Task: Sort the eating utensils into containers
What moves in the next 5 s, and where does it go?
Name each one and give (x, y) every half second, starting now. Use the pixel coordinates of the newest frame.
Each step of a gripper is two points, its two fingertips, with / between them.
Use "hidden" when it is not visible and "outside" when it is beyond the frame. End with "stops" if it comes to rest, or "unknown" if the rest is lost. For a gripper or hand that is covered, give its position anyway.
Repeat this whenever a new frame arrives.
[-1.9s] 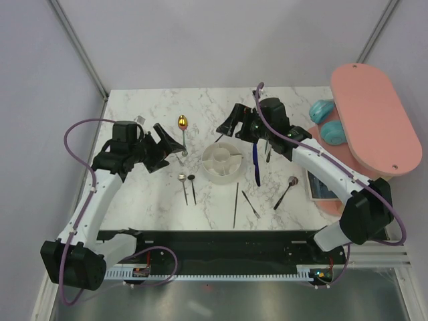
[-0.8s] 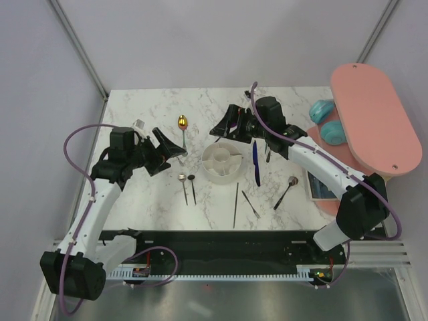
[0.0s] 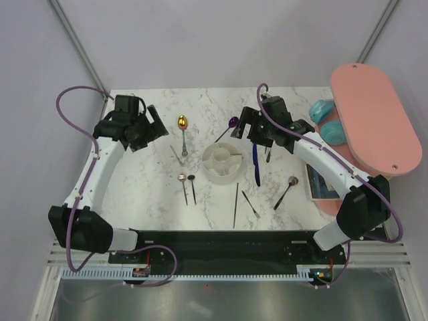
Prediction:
iridescent gold spoon with ornate handle: (183, 134) (183, 134) (183, 134) (183, 134) (183, 134) (184, 135) (184, 137) (184, 138) (184, 141) (190, 144) (196, 130)
robot's left gripper: (148, 144)/(167, 133) (152, 137)/(170, 128) (154, 130)/(171, 123) (169, 129)/(184, 124) (174, 136)/(188, 133) (174, 135)/(187, 132) (182, 135)/(184, 135) (187, 139)/(187, 139) (184, 144)/(184, 144) (190, 141)/(190, 141) (198, 128)/(198, 128)
robot's right gripper: (232, 135)/(252, 141) (236, 140)/(256, 146) (242, 141)/(263, 147) (252, 146)/(273, 153) (257, 148)/(278, 156) (259, 152)/(280, 160) (259, 152)/(280, 161) (256, 155)/(277, 163) (260, 154)/(280, 163) (258, 160)/(278, 168) (256, 160)/(277, 167)

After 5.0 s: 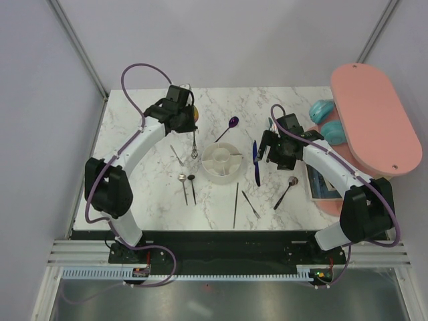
iridescent gold spoon with ornate handle: (195, 130) (208, 123) (213, 128) (213, 135) (211, 142) (210, 146) (209, 149) (209, 149) (209, 146) (208, 143) (206, 143)
small metal fork: (235, 154) (235, 154) (235, 154) (234, 151) (232, 147) (231, 147) (231, 146) (231, 146) (231, 146) (232, 149) (234, 151)
robot's left gripper: (195, 129)/(195, 129) (212, 119)/(212, 119) (212, 132)/(212, 132) (213, 142)/(213, 142) (210, 139)/(212, 139) (205, 143)/(211, 144) (207, 149)/(212, 150) (206, 148)/(211, 149) (204, 142)/(210, 143) (209, 140)/(209, 140) (208, 141)/(208, 141)

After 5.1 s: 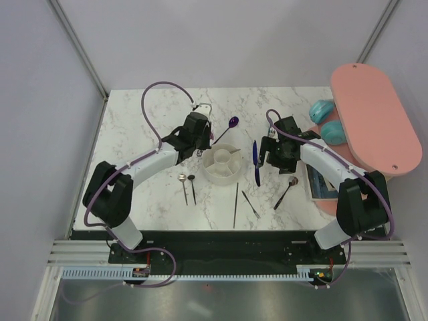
iridescent gold spoon with ornate handle: (206, 143) (202, 143) (200, 155) (199, 162) stops
robot's left gripper: (208, 140)/(208, 140) (204, 136)/(204, 136) (205, 154)/(205, 154) (202, 160)/(202, 160) (204, 165)/(204, 165) (206, 163)/(206, 163) (207, 159)/(207, 159) (208, 157)/(211, 158) (204, 143)/(212, 144) (191, 137)/(198, 138) (180, 145)/(188, 144)
robot's right gripper: (258, 167)/(278, 172) (257, 165)/(277, 171) (256, 164)/(276, 171) (256, 167)/(276, 173) (256, 167)/(276, 174) (256, 167)/(276, 174) (257, 166)/(276, 173) (256, 166)/(276, 173) (255, 165)/(275, 171) (247, 152)/(266, 158) (244, 150)/(262, 155)

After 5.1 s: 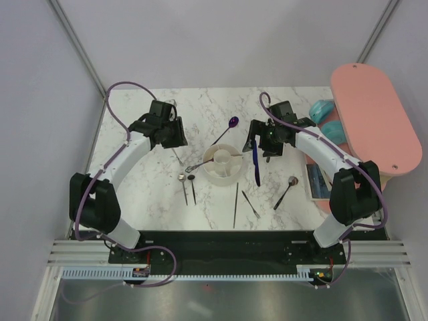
small metal fork: (236, 155) (236, 155) (236, 155) (236, 155) (236, 155) (236, 155) (236, 155) (236, 155) (233, 155) (232, 153) (230, 149)
robot's left gripper: (180, 145)/(187, 143) (174, 144)/(181, 143) (170, 147)/(177, 145) (166, 146)/(173, 144) (166, 149)/(173, 147) (169, 151)/(174, 149) stops
robot's right gripper: (244, 150)/(262, 155) (249, 152)/(269, 154) (256, 144)/(277, 145) (247, 141)/(266, 142) (237, 149)/(251, 149) (239, 154)/(248, 154) (238, 156)/(244, 156) (238, 155)/(242, 155) (236, 154)/(238, 154) (236, 152)/(236, 152) (235, 147)/(235, 147)

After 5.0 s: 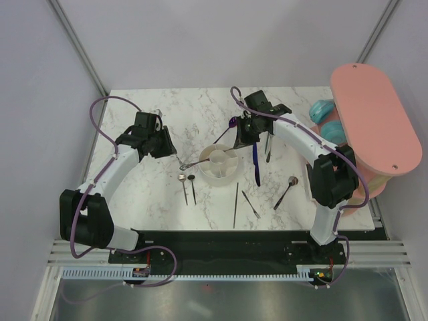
small metal fork: (230, 149) (230, 147) (233, 147) (235, 150) (234, 155) stops
robot's left gripper: (170, 153)/(176, 151) (171, 153)/(176, 152) (173, 155)/(178, 153) (173, 155)/(178, 153) (169, 160)/(175, 158) (166, 164)/(173, 162) (169, 161)/(178, 158) (174, 161)/(182, 158) (177, 162)/(184, 160) (181, 162)/(181, 162) (181, 165)/(181, 165)
robot's right gripper: (235, 147)/(235, 147) (237, 144)/(237, 144) (244, 141)/(244, 141) (244, 149)/(244, 149) (242, 154)/(243, 154) (238, 151)/(247, 151) (247, 151)/(257, 151) (253, 150)/(264, 151) (253, 150)/(264, 151) (259, 149)/(269, 150) (260, 149)/(270, 150)

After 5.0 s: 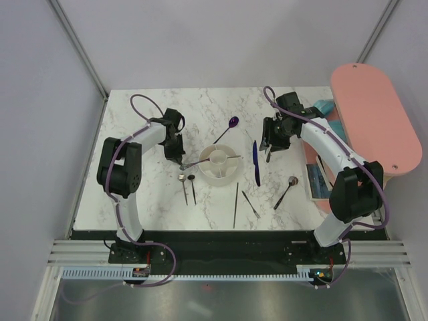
robot's left gripper: (181, 163)/(181, 163) (176, 171)/(181, 170) (179, 172)/(184, 171) (180, 173)/(185, 172) (180, 174)/(184, 174) (181, 175)/(183, 175) (182, 175)/(182, 175) (178, 174)/(178, 174) (168, 168)/(168, 168) (167, 145)/(167, 145) (193, 147)/(193, 147)

